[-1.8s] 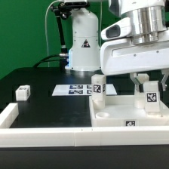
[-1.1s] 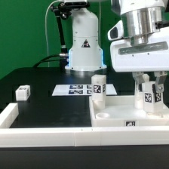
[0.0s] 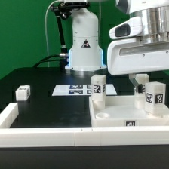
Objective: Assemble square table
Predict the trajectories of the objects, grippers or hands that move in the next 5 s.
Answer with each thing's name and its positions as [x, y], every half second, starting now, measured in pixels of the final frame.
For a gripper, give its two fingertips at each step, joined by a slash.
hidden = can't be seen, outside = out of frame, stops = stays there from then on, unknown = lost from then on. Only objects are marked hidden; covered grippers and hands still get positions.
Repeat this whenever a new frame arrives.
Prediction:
gripper: [143, 93]/outside [142, 94]/outside [147, 94]/[163, 91] [149, 93]/[162, 92] [146, 93]/[160, 93] [147, 93]/[158, 93] [148, 93]/[157, 94] [145, 92]/outside [141, 93]/outside [142, 95]/outside [149, 94]/[161, 92]

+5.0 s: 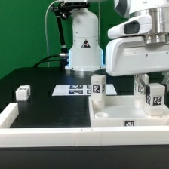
gripper: [149, 94]/[161, 92] [148, 94]/[162, 92] [146, 93]/[159, 93] [149, 93]/[158, 94] [146, 92]/[163, 94] [141, 93]/outside [142, 94]/outside [142, 94]/outside [150, 94]/[163, 93] [148, 94]/[162, 94] [147, 93]/[159, 94]

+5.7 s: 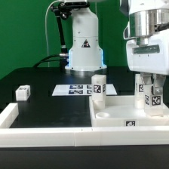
white square tabletop: [129, 112] [129, 112] [128, 111] [128, 111] [128, 111] [127, 111] [128, 111] [129, 111] [128, 111] [126, 111] [126, 111]
gripper: [150, 92]/[157, 94] [144, 92]/[163, 94] [141, 92]/outside [140, 93]/outside [140, 93]/[167, 92] [147, 93]/[160, 92] [147, 92]/[161, 93] [148, 92]/[159, 93] [148, 92]/[155, 94] [149, 91]/[154, 94] [143, 91]/[161, 95]

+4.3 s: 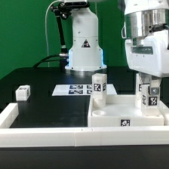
white tagged table leg: [151, 100] [151, 100] [151, 100] [151, 100] [151, 100] [148, 100] [142, 100] [139, 100] stops
white square tabletop: [126, 111] [126, 111] [126, 111] [126, 111] [126, 111] [123, 110] [118, 109] [116, 109] stops
gripper: [148, 92]/[153, 94] [146, 91]/[157, 95] [138, 92]/[163, 94] [137, 93]/[167, 93] [136, 94]/[166, 93] [144, 93]/[158, 93] [138, 93]/[151, 94] [128, 92]/[150, 95] [106, 73]/[135, 72] [67, 70]/[94, 69] [67, 71]/[95, 71]

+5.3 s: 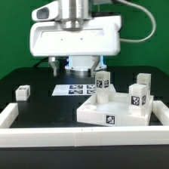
gripper: [55, 78]/[82, 78] [22, 78]/[47, 80] [8, 78]/[33, 80] outside/[22, 81] outside/[23, 82] [2, 77]/[25, 78] [7, 75]/[29, 74] [6, 80]/[28, 80] [11, 86]/[32, 83] [7, 89]/[29, 86] [7, 90]/[29, 87]

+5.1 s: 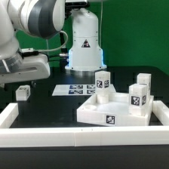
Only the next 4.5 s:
white tagged table leg: [23, 93] [23, 93] [23, 93] [24, 93] [24, 93] [30, 82] [34, 75] [39, 77] [40, 76] [43, 76]
gripper: [7, 90]/[29, 87] [11, 91]/[33, 90] [14, 92]/[35, 91] [17, 94]/[29, 93] [19, 94]/[28, 93] [25, 80]/[34, 79] [26, 77]/[36, 76] [35, 79]/[45, 78] [31, 76]/[42, 76] [35, 76]/[47, 77]

